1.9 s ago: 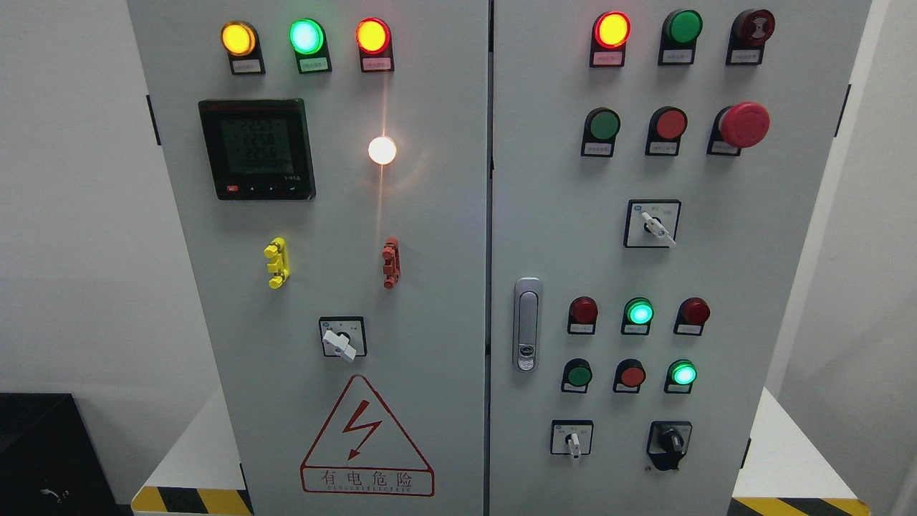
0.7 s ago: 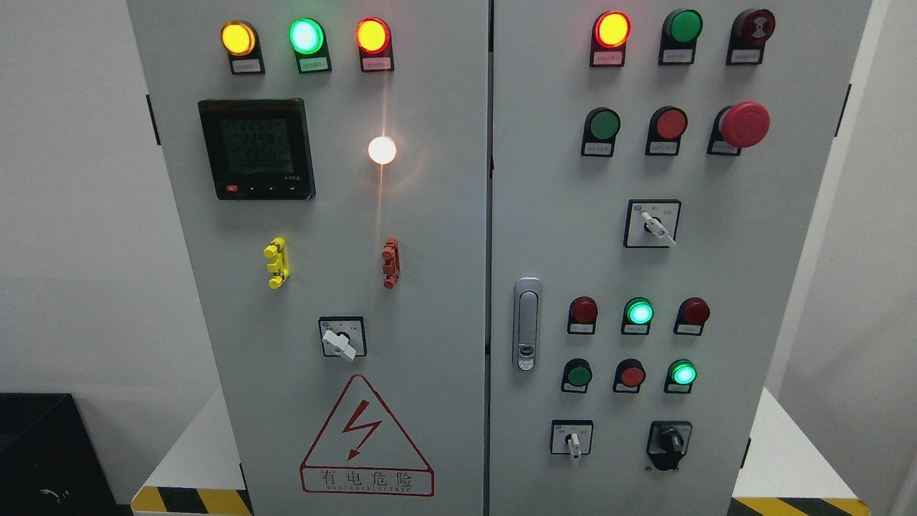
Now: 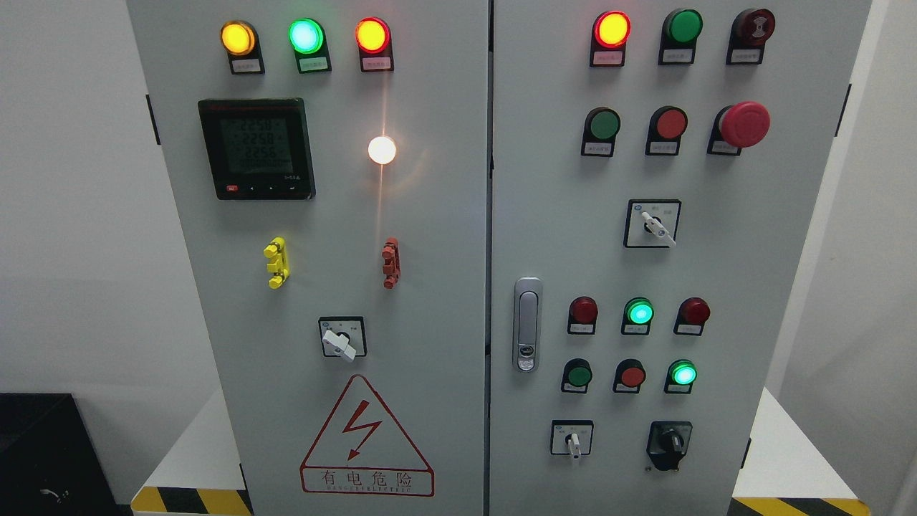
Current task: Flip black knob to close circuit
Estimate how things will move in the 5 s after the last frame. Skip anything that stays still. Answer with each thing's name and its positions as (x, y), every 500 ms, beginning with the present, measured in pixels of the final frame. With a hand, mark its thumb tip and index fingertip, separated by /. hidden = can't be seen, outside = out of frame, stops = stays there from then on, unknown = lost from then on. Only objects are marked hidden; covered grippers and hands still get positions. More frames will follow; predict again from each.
right robot hand: outside (639, 506)/(699, 500) (643, 480)/(702, 477) (645, 466)/(705, 464) (648, 462)/(706, 462) (650, 459)/(708, 459) (653, 459)/(712, 459) (656, 459)/(715, 458) (656, 459)/(716, 457) (656, 458)/(717, 456) (662, 459)/(724, 456)

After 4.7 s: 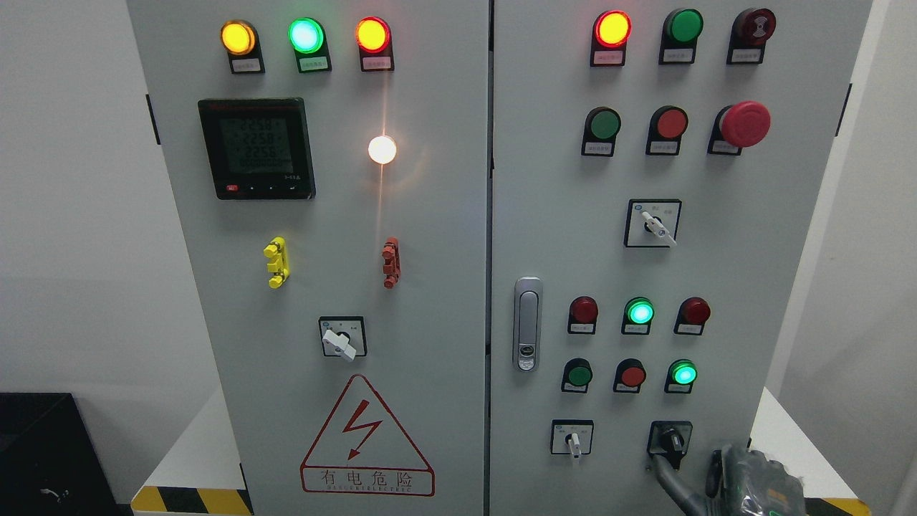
right robot hand: (656, 457)/(718, 456) (666, 461)/(728, 456) (677, 464)/(738, 456) (681, 466)/(742, 455) (682, 465)/(742, 455) (677, 462)/(738, 453) (670, 458)/(731, 451) (662, 454)/(724, 449) (654, 462)/(714, 457) (645, 474)/(704, 467) (673, 484)/(699, 466)

